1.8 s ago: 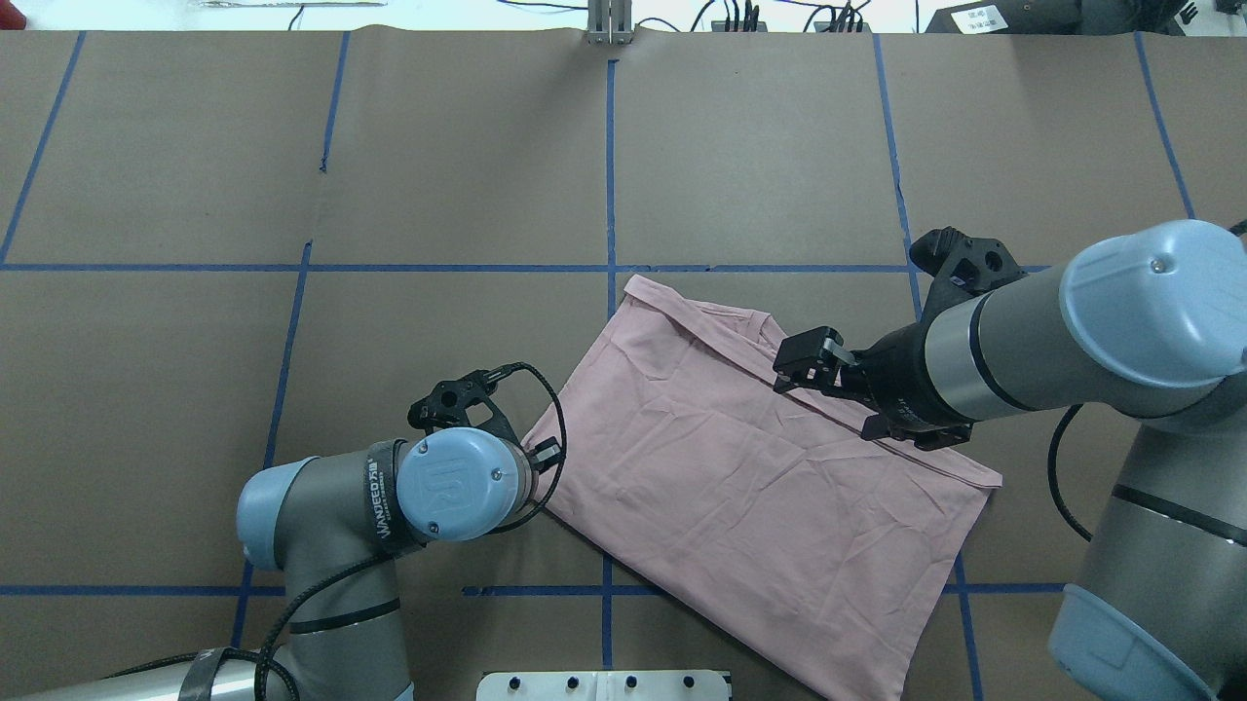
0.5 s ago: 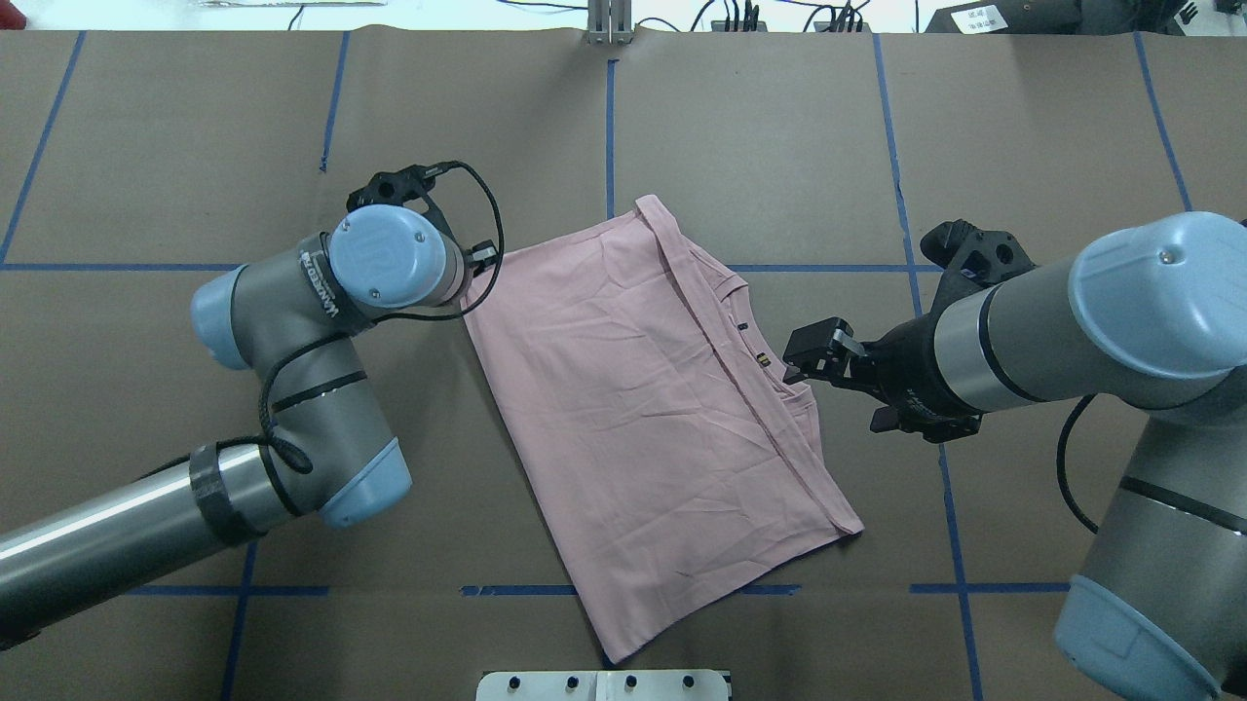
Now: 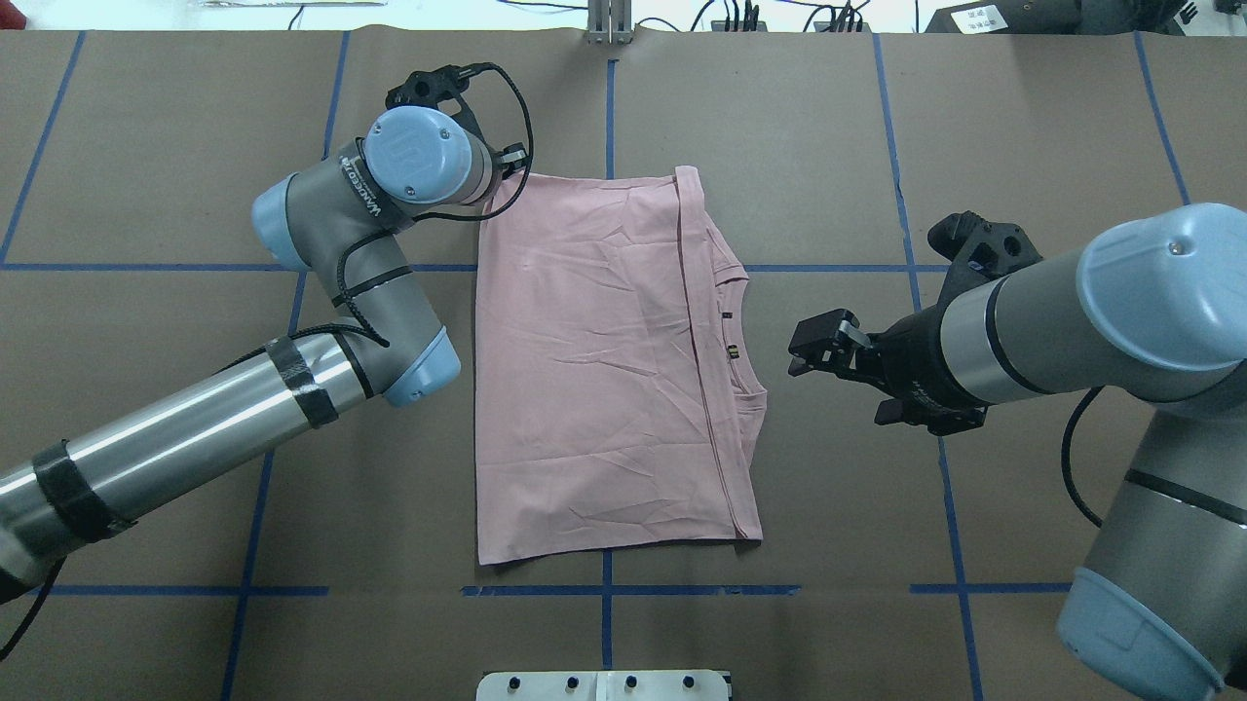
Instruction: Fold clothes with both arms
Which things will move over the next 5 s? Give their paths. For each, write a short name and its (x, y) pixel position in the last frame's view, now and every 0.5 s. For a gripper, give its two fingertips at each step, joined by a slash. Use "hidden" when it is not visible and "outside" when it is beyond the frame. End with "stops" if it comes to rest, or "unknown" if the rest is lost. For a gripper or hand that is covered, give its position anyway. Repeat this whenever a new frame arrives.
pink shirt: (610, 366) (596, 338) stops
robot's left gripper: (493, 178)/(494, 178) (501, 145)/(501, 145) (457, 114)/(488, 103) (418, 181)/(481, 152) (413, 344)/(484, 306) (419, 474)/(484, 427) (433, 503)/(494, 457) (433, 505)/(495, 458) (436, 504)/(493, 461) (453, 497)/(481, 475) (463, 494)/(474, 486)

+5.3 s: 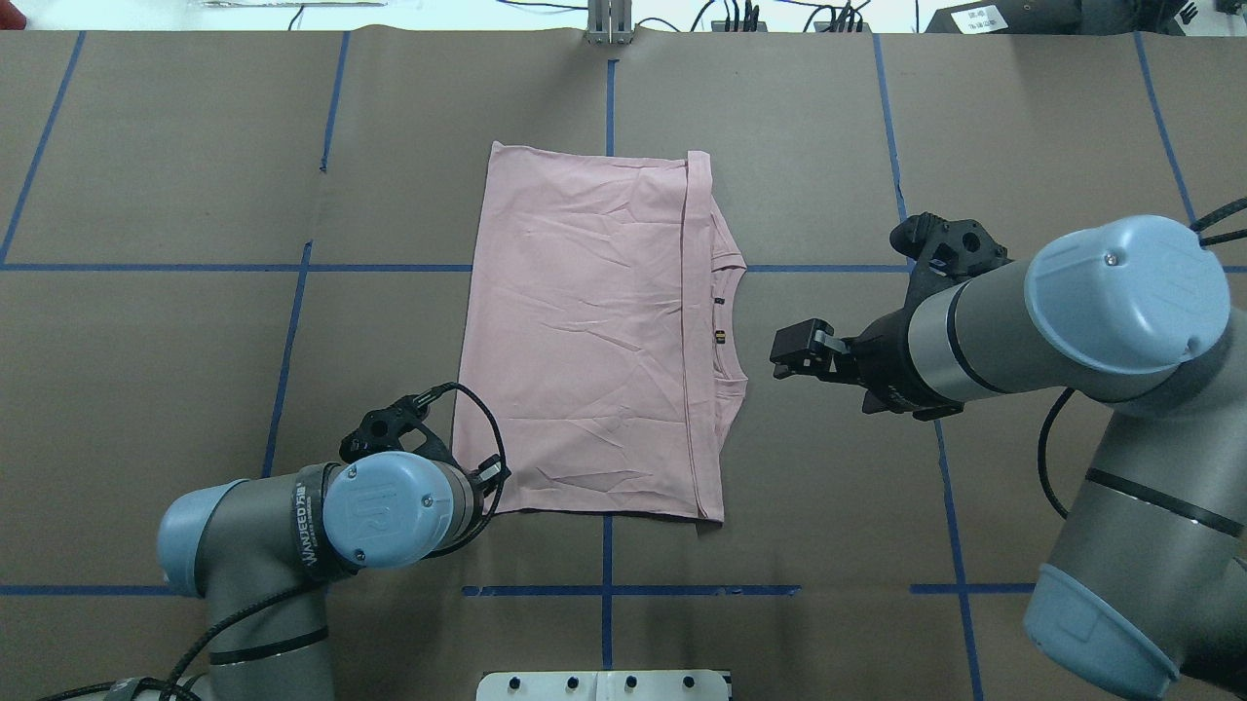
pink shirt: (594, 335) (594, 335) (594, 335) (594, 335) (594, 335) (594, 335) (595, 336) (598, 339) (600, 341) (603, 355) (607, 374)
robot's left gripper: (471, 498)/(472, 497) (477, 496)/(479, 495) (480, 494)/(481, 493) (479, 492)/(480, 491) (478, 492)/(480, 491) (478, 491)/(480, 490) (478, 490)/(480, 489) (478, 488)/(479, 487) (478, 487)/(480, 486) (473, 497)/(475, 496) (475, 561)/(477, 560)
robot's right gripper: (780, 370)/(861, 401) (774, 383)/(854, 416) (717, 410)/(789, 454) (678, 437)/(744, 479) (667, 452)/(731, 492) (667, 466)/(731, 504) (674, 474)/(726, 506) (696, 489)/(703, 493) (693, 484)/(698, 487) (704, 484)/(708, 487) (705, 538)/(710, 541)

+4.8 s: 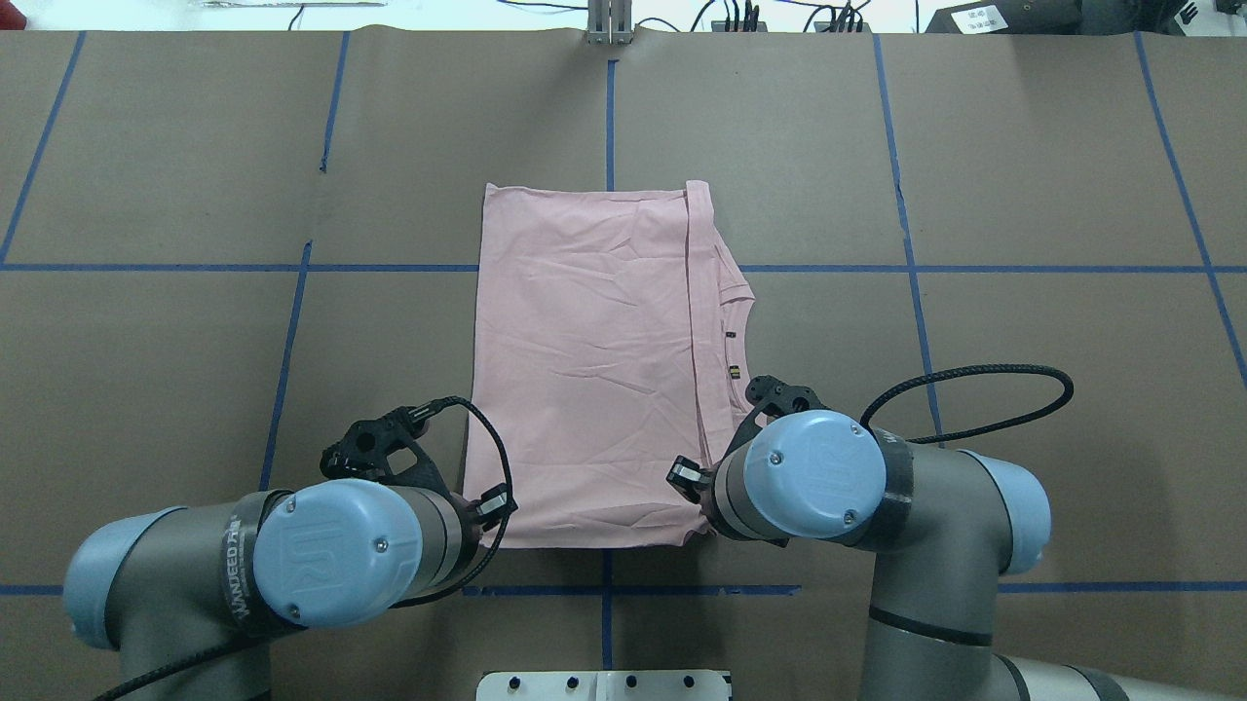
pink shirt: (606, 370) (608, 378) (610, 387) (612, 395) (615, 385) (611, 320) (622, 295) stops
robot's left gripper: (474, 524)/(475, 523) (474, 589)/(475, 588) (477, 549)/(479, 548) (490, 495)/(491, 494) (483, 386)/(484, 385) (471, 241)/(473, 239) (427, 223)/(481, 188) (402, 201)/(464, 167) (258, 145)/(331, 130) (61, 122)/(142, 130) outside
robot's right gripper: (709, 507)/(713, 509) (704, 567)/(709, 570) (713, 521)/(718, 524) (704, 478)/(708, 481) (698, 389)/(702, 392) (682, 245)/(685, 248) (698, 158)/(735, 186) (747, 101)/(804, 137) (914, 141)/(987, 149) (1152, 201)/(1234, 188) outside

